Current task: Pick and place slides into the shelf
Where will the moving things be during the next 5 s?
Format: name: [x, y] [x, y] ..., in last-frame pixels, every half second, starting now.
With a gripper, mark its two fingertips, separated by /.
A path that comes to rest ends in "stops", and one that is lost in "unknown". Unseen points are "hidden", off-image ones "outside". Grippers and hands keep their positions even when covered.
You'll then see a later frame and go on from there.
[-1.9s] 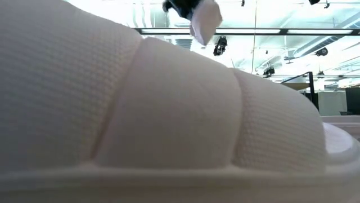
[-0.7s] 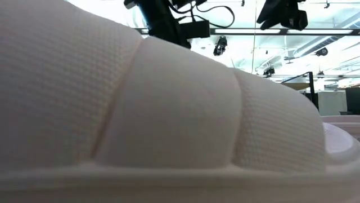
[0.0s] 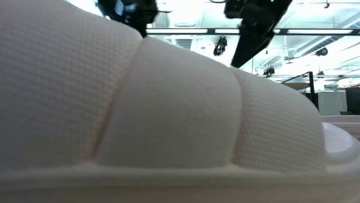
robot's left gripper: [149, 64]/[154, 58] [114, 70]/[120, 63] [112, 77]/[117, 71] [112, 77]/[117, 71] [111, 77]/[117, 71] [111, 77]/[117, 71] [111, 77]/[116, 71] [111, 77]/[117, 71] [109, 76]/[114, 70] [60, 82]/[61, 75] [61, 78]/[61, 83]
robot's right gripper: [233, 67]/[235, 68] [213, 97]/[217, 95] [194, 102]/[200, 100] [196, 118]/[201, 112] [201, 115]/[201, 114] [197, 109]/[197, 109] [200, 111]/[200, 108] [197, 111]/[199, 105] [199, 101]/[203, 96] [200, 85]/[203, 82] [202, 86]/[205, 83]

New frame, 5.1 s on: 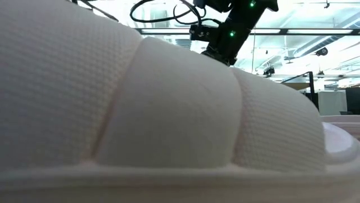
pink slide sandal: [335, 125] [335, 125] [335, 125] [335, 125] [335, 125] [335, 125] [335, 125] [335, 125] [318, 103] hidden hidden
robot's left gripper: [62, 85]/[61, 90] [60, 101]/[62, 108] [69, 120]/[71, 123] [91, 98]/[91, 98] [97, 67]/[97, 67] [61, 54]/[59, 53] [27, 76]/[20, 77] [22, 90]/[15, 91] [21, 94]/[14, 95] [21, 96]/[14, 97] [22, 97]/[15, 98]
robot's right gripper: [202, 87]/[205, 84] [204, 87]/[206, 84] [209, 81]/[211, 78] [226, 24]/[228, 26] [291, 44]/[288, 46] [321, 32]/[302, 37] [300, 76]/[283, 73] [275, 103]/[265, 94] [253, 124]/[252, 119] [237, 111]/[237, 111] [230, 113]/[231, 111]

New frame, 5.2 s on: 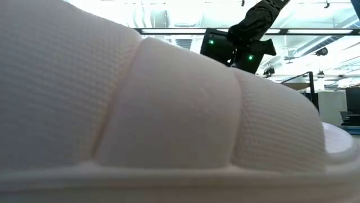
robot's left gripper: [22, 97]/[15, 99] [21, 98]/[13, 100] [20, 98]/[13, 100] [23, 99]/[13, 100] [57, 98]/[52, 101] [90, 112]/[90, 119] [110, 117]/[110, 118] [154, 55]/[154, 55] [235, 56]/[235, 56] [274, 79]/[275, 79] [273, 85]/[286, 88]
robot's right gripper: [225, 115]/[227, 110] [232, 114]/[233, 106] [230, 115]/[231, 104] [239, 93]/[241, 85] [269, 61]/[272, 57] [289, 57]/[291, 53] [301, 51]/[305, 48] [288, 23]/[296, 26] [291, 13]/[302, 22] [297, 7]/[306, 17] [301, 13]/[310, 23]

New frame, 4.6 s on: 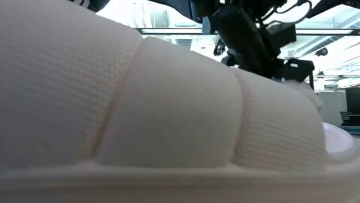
pink slide sandal: [152, 121] [152, 121] [152, 121] [153, 119] [154, 117] [166, 120] [210, 104] [256, 61] [270, 43] [270, 32] [270, 39]
pink slide sandal: [292, 104] hidden hidden hidden hidden hidden [288, 124] stops
robot's left gripper: [274, 85]/[276, 86] [270, 78]/[284, 80] [195, 41]/[199, 30] outside [70, 61]/outside [253, 31]/outside [288, 14]/[288, 14] outside outside outside outside
robot's right gripper: [298, 7]/[307, 18] [305, 17]/[313, 26] [328, 32]/[335, 43] [340, 32]/[346, 44] [339, 33]/[345, 46] [343, 33]/[350, 46] outside outside/[340, 0] outside/[317, 7] outside/[304, 19] [309, 7]/[309, 8]

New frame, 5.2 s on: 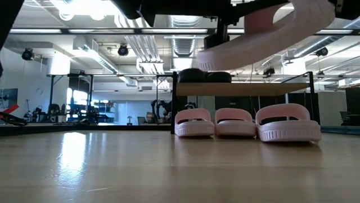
pink slide sandal: [270, 33] [301, 71] [353, 48] [354, 60] [353, 70] [352, 80] [351, 89] [354, 103] [355, 112] [354, 114] [353, 116]
pink slide sandal: [288, 124] [291, 125] [305, 126] stops
robot's left gripper: outside [227, 23]/[234, 9] [143, 73]/[153, 58] [142, 89]/[152, 75] [141, 88]/[153, 74] [141, 88]/[153, 74] [141, 88]/[153, 74] [141, 88]/[153, 74] [142, 87]/[154, 73] [142, 88]/[154, 75] [139, 90]/[151, 77]
robot's right gripper: [309, 3]/[309, 4] [325, 22]/[325, 22] outside outside outside outside outside [355, 42]/[344, 47] outside outside outside

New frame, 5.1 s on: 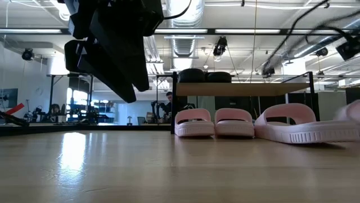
pink slide sandal: [353, 116] [350, 119] [350, 119] [347, 119] [344, 120] [338, 120] [328, 121] [318, 121] [313, 121] stops
robot's left gripper: [141, 90]/[152, 77] [140, 93]/[151, 81] [137, 96]/[149, 82] [133, 104]/[146, 91] [133, 104]/[146, 92] [134, 100]/[147, 88] [137, 100]/[151, 88] [137, 100]/[151, 88] [138, 101]/[151, 89] [140, 94]/[154, 80] [139, 95]/[153, 81]
robot's right gripper: outside outside outside outside [310, 106]/[311, 104] [350, 98]/[350, 97] [350, 108]/[348, 106] [322, 123]/[320, 121] [316, 108]/[315, 106] [333, 69]/[334, 70] outside

